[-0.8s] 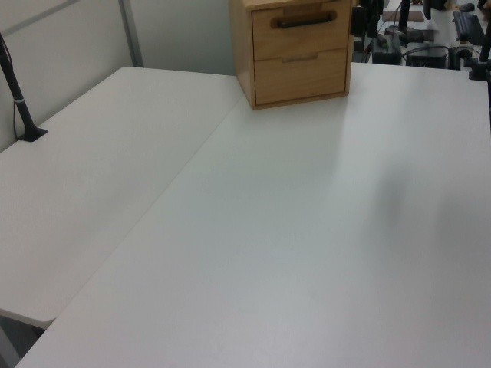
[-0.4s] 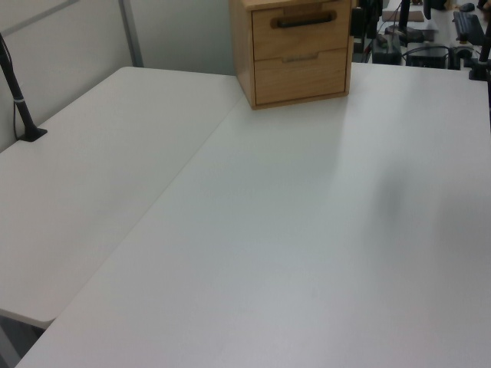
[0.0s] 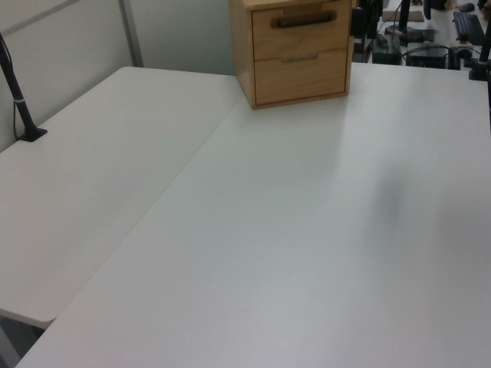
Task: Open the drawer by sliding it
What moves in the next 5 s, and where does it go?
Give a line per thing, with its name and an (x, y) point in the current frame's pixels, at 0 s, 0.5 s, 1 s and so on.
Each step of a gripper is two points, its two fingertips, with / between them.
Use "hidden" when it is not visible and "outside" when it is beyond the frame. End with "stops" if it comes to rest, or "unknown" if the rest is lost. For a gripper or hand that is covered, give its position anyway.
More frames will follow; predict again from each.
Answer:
wooden drawer with black handle: (295, 22) (295, 22) (295, 22) (295, 22) (295, 22) (295, 22) (295, 22) (295, 22) (296, 24) (300, 36) (304, 48)
gripper: (371, 38)/(359, 52) (370, 38)/(360, 52) (362, 32)/(358, 48) (332, 11)/(337, 34) (314, 6)/(316, 31) (312, 12)/(313, 35) (314, 13)/(315, 32) (314, 20)/(315, 25) (315, 21)/(315, 26) (320, 33)/(321, 38) (329, 47)/(331, 52)

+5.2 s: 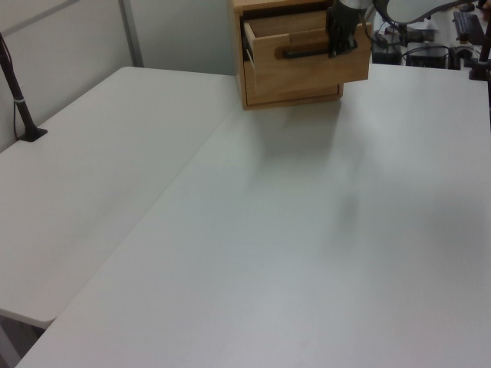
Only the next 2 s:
wooden drawer with black handle: (305, 51) (308, 53) (322, 49) stops
gripper: (329, 51)/(331, 55) (332, 54)/(334, 59) (352, 51)/(355, 54) (351, 26)/(365, 44) (353, 29)/(350, 48)

